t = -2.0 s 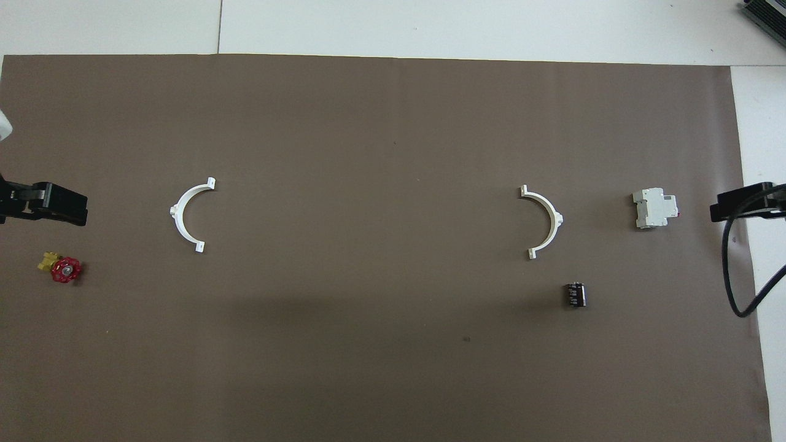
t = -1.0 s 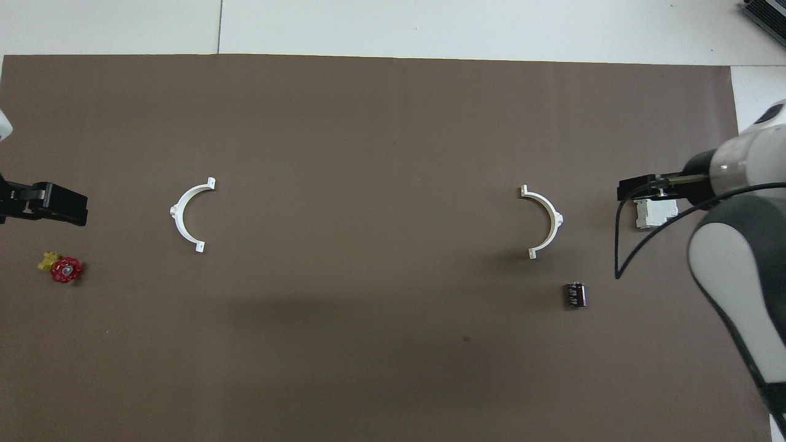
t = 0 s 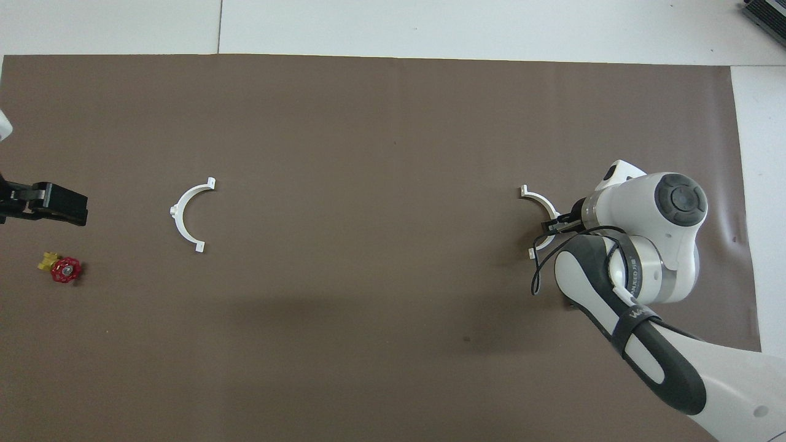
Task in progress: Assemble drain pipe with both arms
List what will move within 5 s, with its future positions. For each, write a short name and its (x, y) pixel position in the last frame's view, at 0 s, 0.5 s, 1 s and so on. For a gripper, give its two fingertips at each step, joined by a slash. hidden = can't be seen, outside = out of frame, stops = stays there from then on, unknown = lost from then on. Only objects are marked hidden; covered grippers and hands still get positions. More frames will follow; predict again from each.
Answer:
white half-ring pipe clamp: (542, 221) (509, 218) (467, 220) (404, 230) (384, 241) stops
robot's left gripper: (73, 215)/outside (73, 215)/outside (73, 215)/outside (74, 216)/outside (68, 215)/outside (80, 202)/(5, 207) (90, 205)/(19, 211) (121, 204)/(58, 209) (153, 205)/(98, 210) (171, 202)/(125, 214) (185, 213)/(143, 227)
robot's right gripper: (573, 217)/(549, 224) (568, 208)/(559, 210) (485, 223)/(475, 222) (419, 233)/(409, 231) (404, 242)/(395, 241) (406, 242)/(397, 241) (413, 240)/(395, 239) (487, 201)/(442, 191) (636, 205)/(583, 196) (741, 219)/(680, 212) (785, 224)/(714, 220)

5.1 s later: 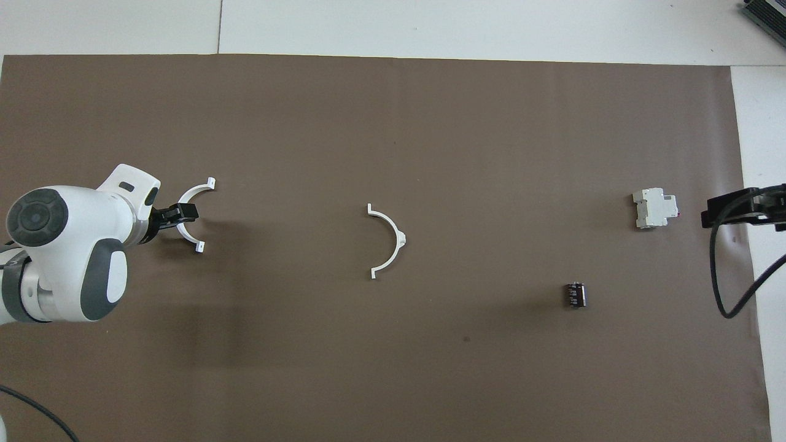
white half-ring pipe clamp: (192, 215) (192, 215) (189, 213) (188, 210) (221, 207) (288, 215) (307, 225) (325, 233) (337, 237) (342, 238) (347, 240)
robot's left gripper: (185, 213)/(143, 228) (189, 217)/(171, 224) (182, 221)/(179, 223) (149, 219)/(145, 221) (209, 220)/(205, 222) (280, 225)/(277, 227) (308, 240)/(305, 242) (321, 245)/(318, 246) (330, 246)/(327, 248) (337, 247)/(335, 249) (341, 250)/(338, 252)
robot's right gripper: (780, 222)/(710, 219) (784, 223)/(712, 224) (766, 221)/(696, 223) (772, 218)/(701, 219) (773, 218)/(702, 219) (772, 218)/(702, 219) (776, 218)/(705, 219) (766, 218)/(697, 219) (760, 205)/(692, 205) stops

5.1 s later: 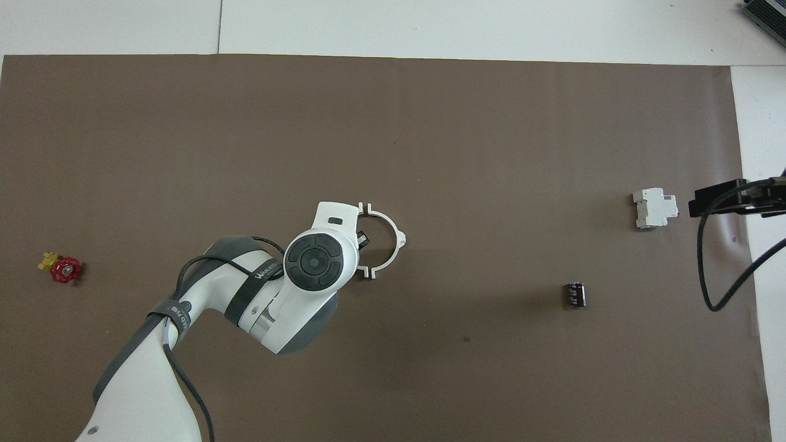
robot's left gripper: (342, 250)/(339, 252) (343, 251)/(341, 253) (343, 251)/(341, 253) (343, 251)/(341, 253) (349, 245)/(331, 257) (357, 239)/(322, 264) (353, 233)/(317, 259) (268, 208)/(218, 230) (118, 209)/(54, 223) (83, 218)/(17, 228) (107, 220)/(41, 226)
robot's right gripper: (765, 208)/(696, 208) (765, 208)/(696, 208) (765, 208)/(696, 208) (765, 208)/(696, 208) (765, 208)/(697, 208) (763, 208)/(695, 208) (766, 210)/(697, 210) (766, 212)/(698, 212) (762, 223)/(692, 219) stops

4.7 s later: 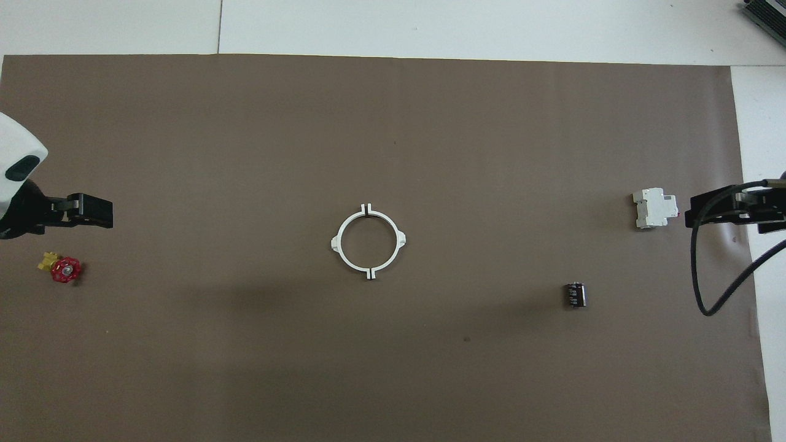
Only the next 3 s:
robot's left gripper: (102, 218)/(36, 225) (99, 229)/(33, 235) (78, 232)/(6, 232) (89, 231)/(19, 229) (88, 228)/(17, 226) (76, 228)/(3, 227) (73, 228)/outside

